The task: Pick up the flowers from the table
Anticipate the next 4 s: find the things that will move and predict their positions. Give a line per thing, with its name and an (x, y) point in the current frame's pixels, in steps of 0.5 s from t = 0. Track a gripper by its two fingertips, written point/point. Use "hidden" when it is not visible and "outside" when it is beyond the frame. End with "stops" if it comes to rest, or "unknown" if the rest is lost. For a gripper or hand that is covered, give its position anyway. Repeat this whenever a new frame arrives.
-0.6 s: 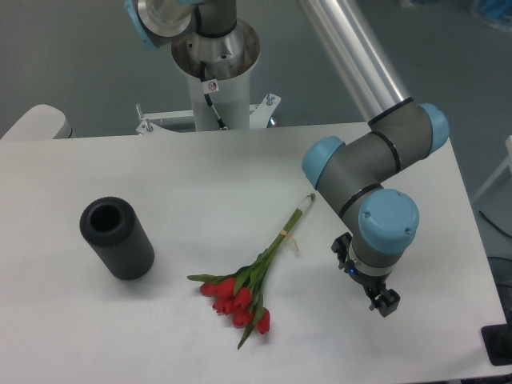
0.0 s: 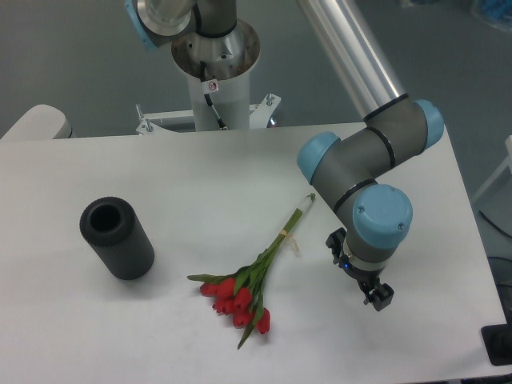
bunch of red tulips: (252, 280) (252, 280) (252, 280) (253, 280) (254, 281) (270, 293) (293, 299) (322, 302) (325, 302)
gripper: (368, 301)/(340, 264) (345, 277)/(319, 241) (300, 268)/(270, 237) (284, 272)/(251, 247) (269, 271)/(258, 264) (278, 277)/(278, 277) (303, 282)/(303, 282) (330, 286)/(330, 286) (337, 294)/(337, 294)

